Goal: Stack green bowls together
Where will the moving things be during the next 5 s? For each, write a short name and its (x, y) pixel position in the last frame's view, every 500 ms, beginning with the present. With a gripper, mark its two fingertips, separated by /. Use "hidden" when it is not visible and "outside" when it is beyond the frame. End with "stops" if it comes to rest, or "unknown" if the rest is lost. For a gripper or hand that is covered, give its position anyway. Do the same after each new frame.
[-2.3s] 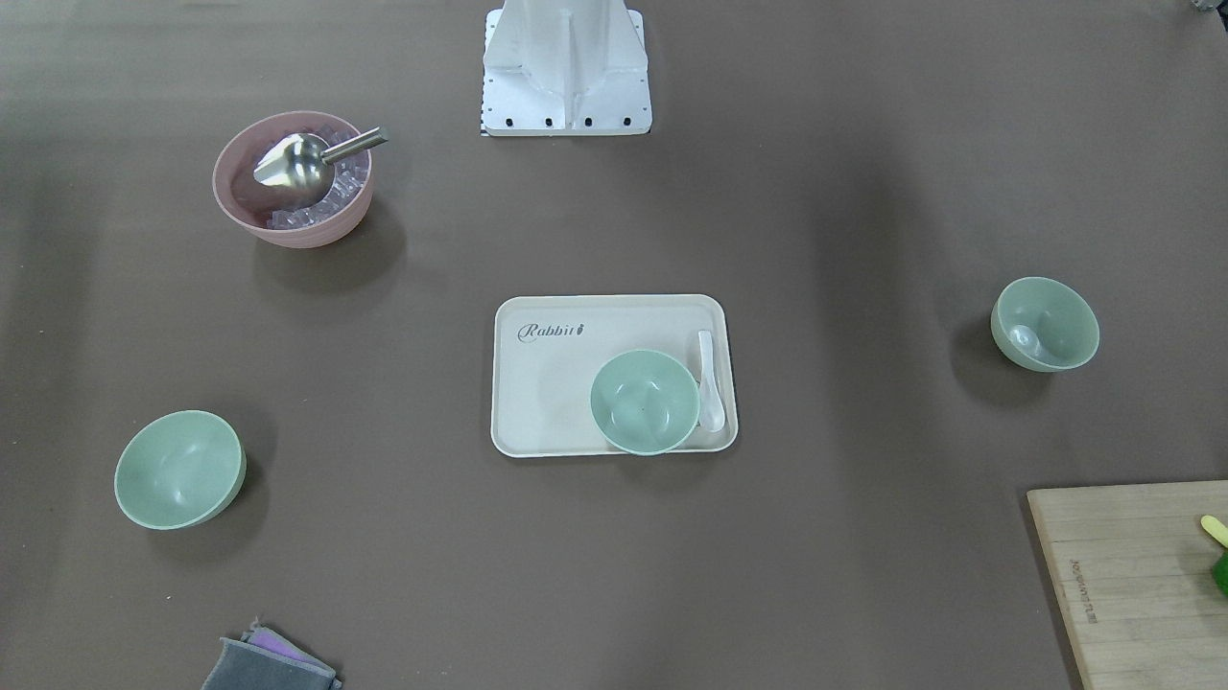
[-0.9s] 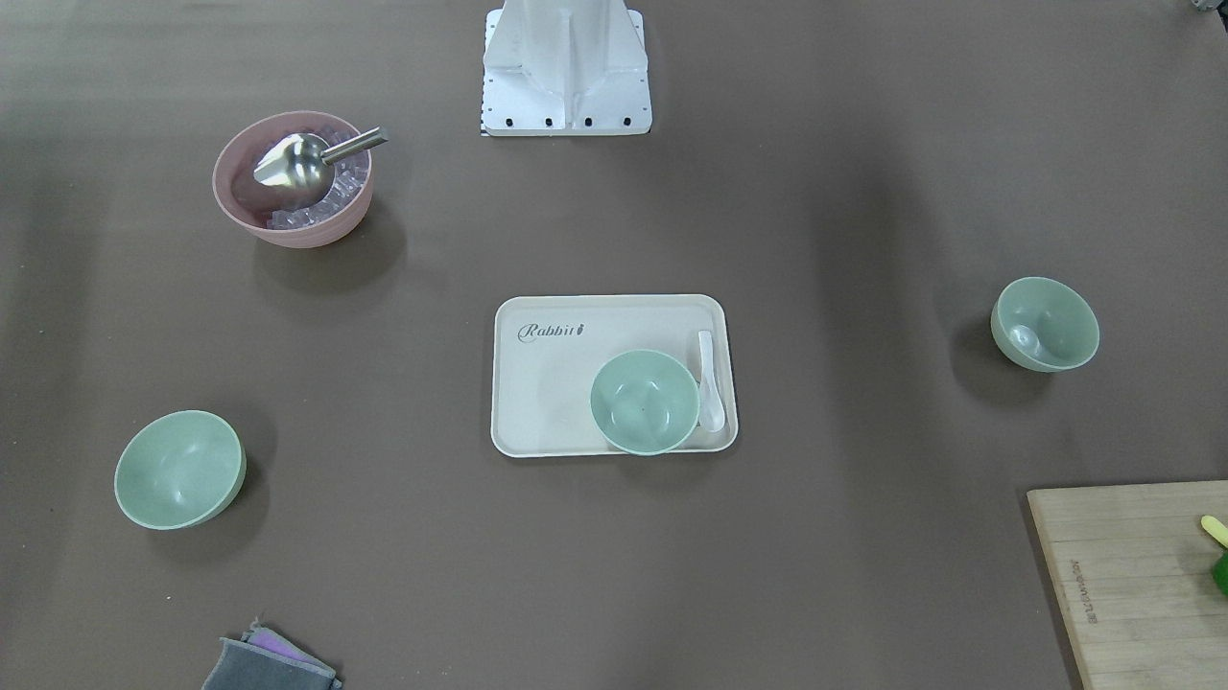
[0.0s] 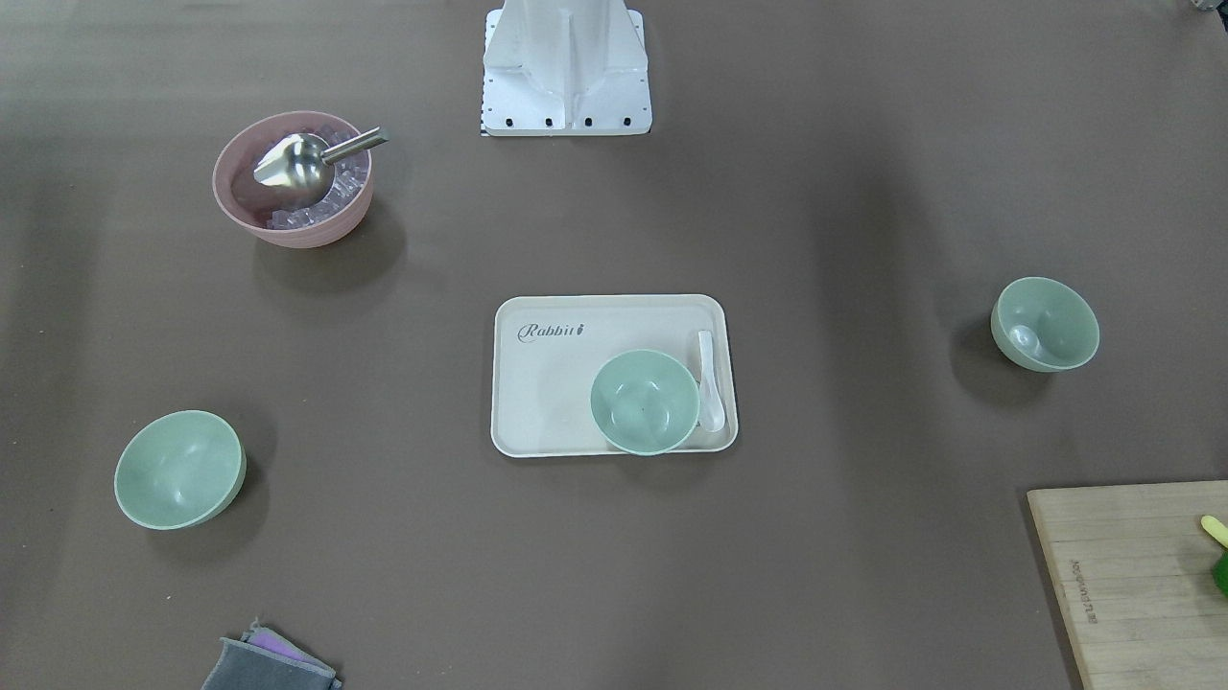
green bowl: (1046, 324) (1046, 324) (1046, 324) (1046, 324) (1046, 324) (1046, 324) (1046, 324) (1046, 324) (1041, 329) (1035, 336) (1028, 343)
robot's left gripper: outside outside outside/(1209, 298) outside/(1169, 321) (1171, 334)/(1112, 340) (1141, 331)/(1083, 334) (1122, 332)/(1079, 334) (1098, 333)/(1082, 333) (1091, 332)/(1084, 333) (1065, 321)/(1063, 321) (1069, 337)/(1067, 338)

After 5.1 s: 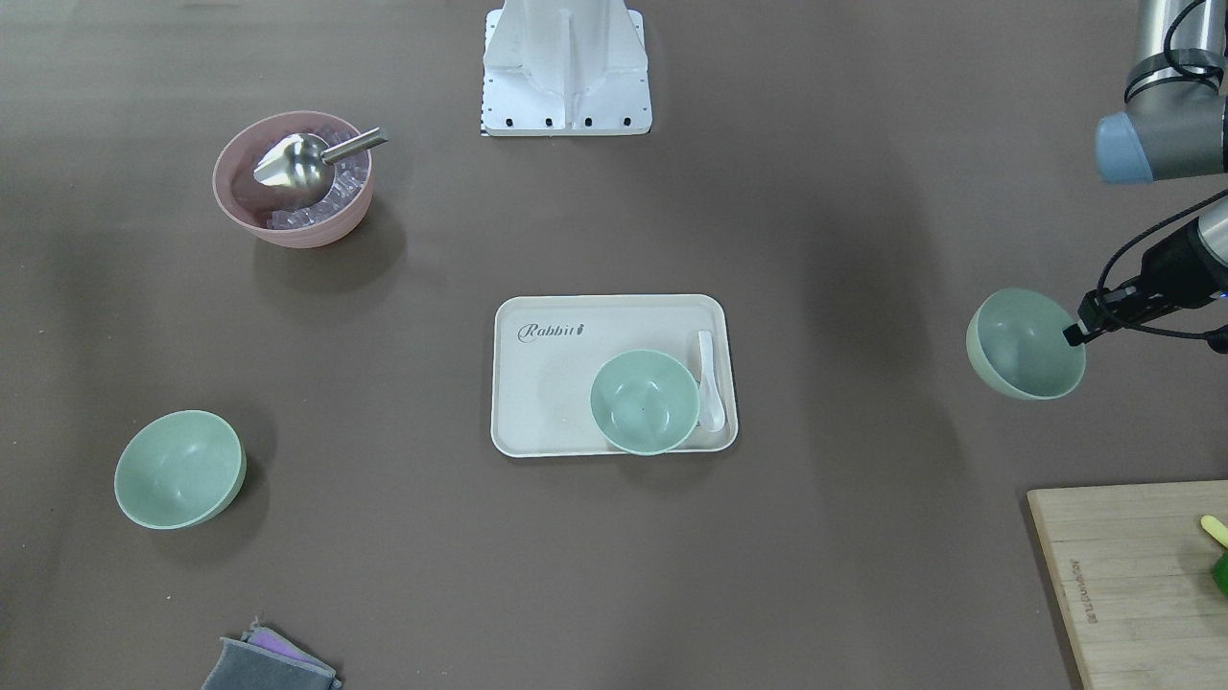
green bowl: (1026, 345) (990, 364) (954, 383) (911, 397) (853, 400) (796, 402) (772, 402) stops
robot's left gripper: (1070, 341)/(1068, 342) (1060, 355)/(1058, 355) (1034, 370)/(1032, 370) (941, 384)/(939, 385) (853, 385)/(850, 386) (822, 382)/(820, 383) stops
robot's right gripper: outside outside (75, 429)/outside (115, 467)/(28, 480) (144, 471)/(62, 483) (152, 473)/(84, 481) (140, 475)/(116, 478) (140, 474)/(122, 477) stops

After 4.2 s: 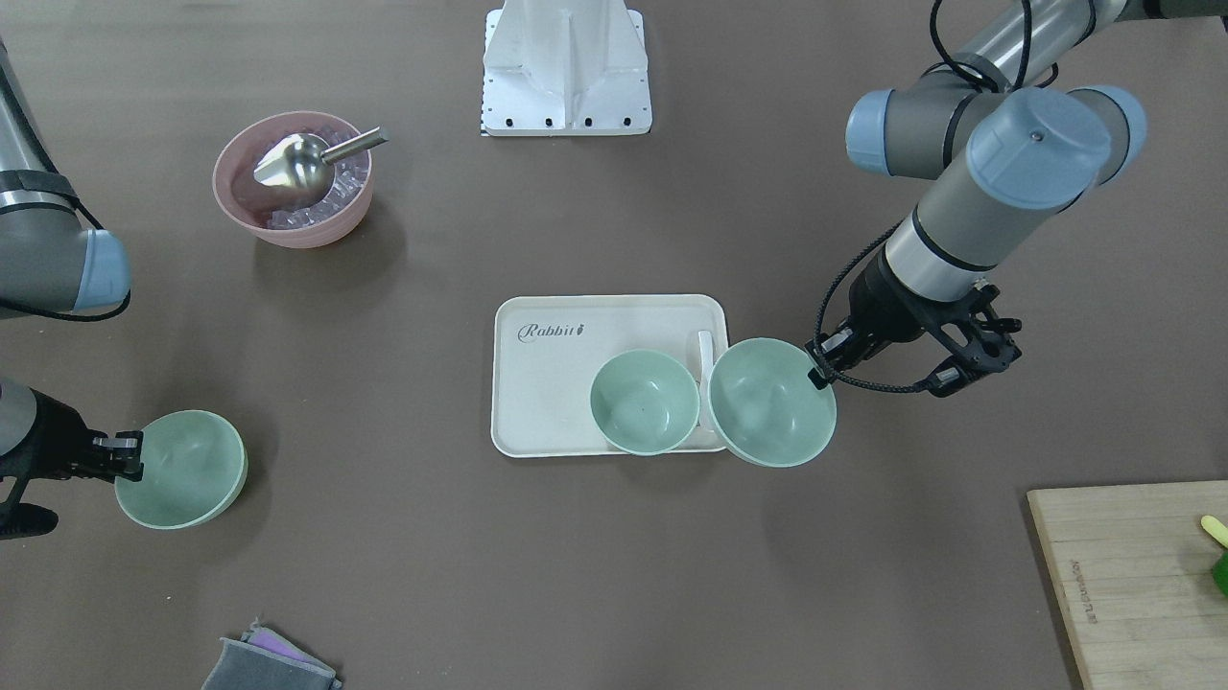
green bowl: (771, 402) (771, 402) (771, 402) (768, 397) (731, 397) (694, 398) (666, 395) (657, 385) (647, 375) stops
green bowl: (182, 470) (186, 468) (190, 465) (188, 460) (197, 466) (205, 472) stops
robot's left gripper: (818, 382)/(816, 383) (819, 382)/(816, 383) (818, 381)/(816, 382) (817, 376)/(814, 377) (780, 369)/(777, 370) (728, 363)/(726, 364) (717, 374)/(714, 376) (708, 361)/(705, 362) (698, 351)/(695, 352) stops
robot's right gripper: (141, 474)/(122, 476) (142, 471)/(124, 474) (134, 472)/(130, 473) (131, 467)/(128, 467) (142, 471)/(138, 471) (153, 475)/(150, 475) stops

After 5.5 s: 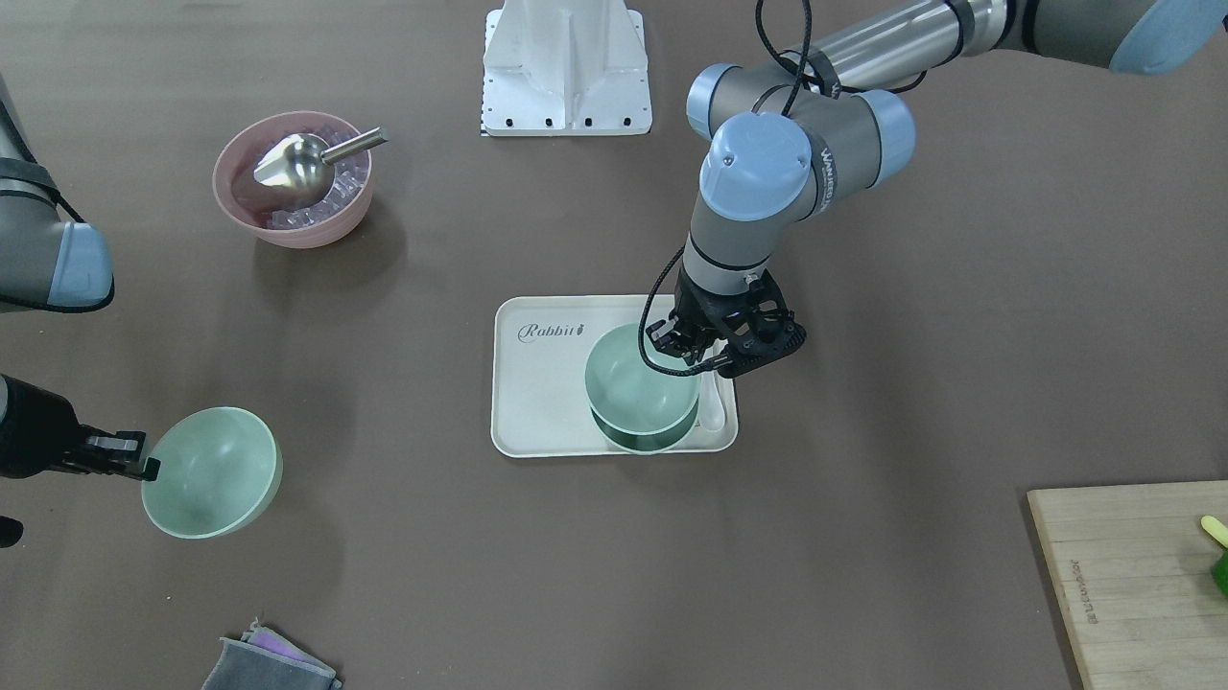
robot's left gripper: (691, 358)/(688, 359) (690, 362)/(687, 363) (692, 365)/(689, 366) (693, 370)/(690, 371) (695, 375)/(692, 376) stops

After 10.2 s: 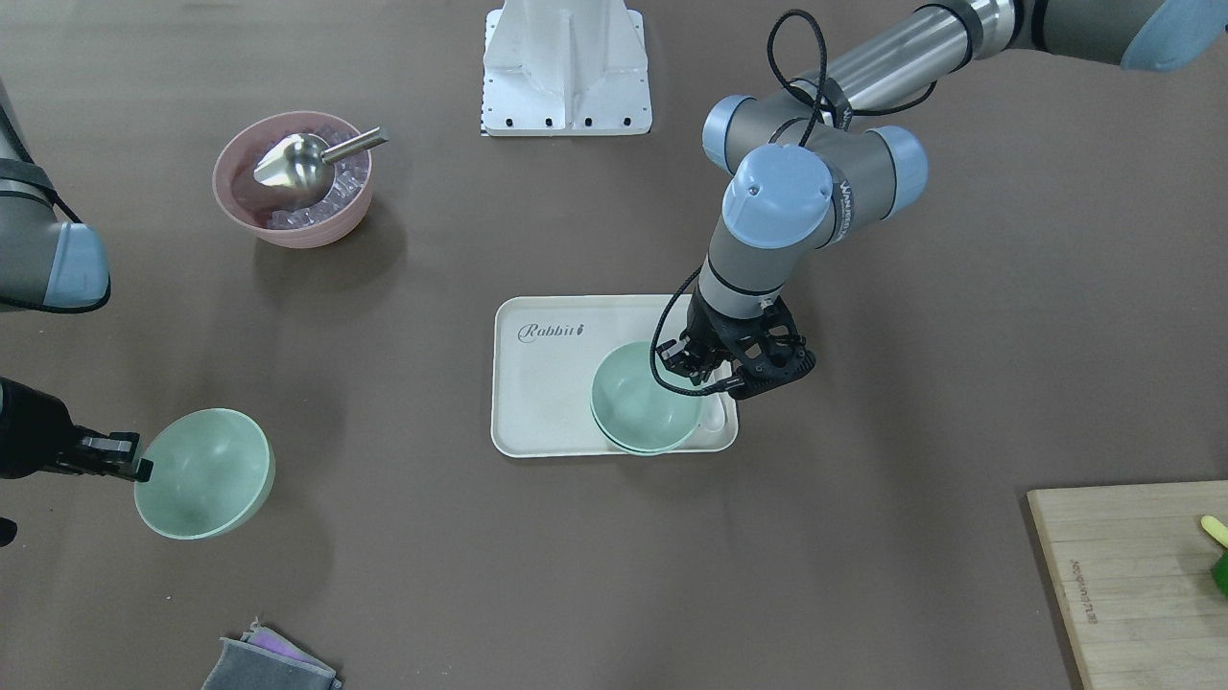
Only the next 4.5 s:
green bowl: (205, 473) (205, 473) (204, 473) (203, 473) (203, 473) (228, 468) (263, 460) (318, 447) (425, 417) (531, 388)
robot's left gripper: (696, 379)/(694, 380) (695, 379)/(693, 380) (693, 379)/(690, 380) (693, 380)/(690, 381) (703, 377)/(675, 387) (726, 367)/(663, 389) (783, 364)/(717, 382) (869, 362)/(801, 372) (892, 361)/(823, 369) (900, 360)/(831, 369)
robot's right gripper: (148, 473)/(145, 473) (148, 472)/(145, 473) (146, 473)/(143, 473) (147, 474)/(143, 474) (146, 474)/(143, 474) (154, 471)/(151, 471) (182, 455)/(178, 455) (262, 446)/(258, 446) (385, 414)/(382, 414) (494, 376)/(490, 376)

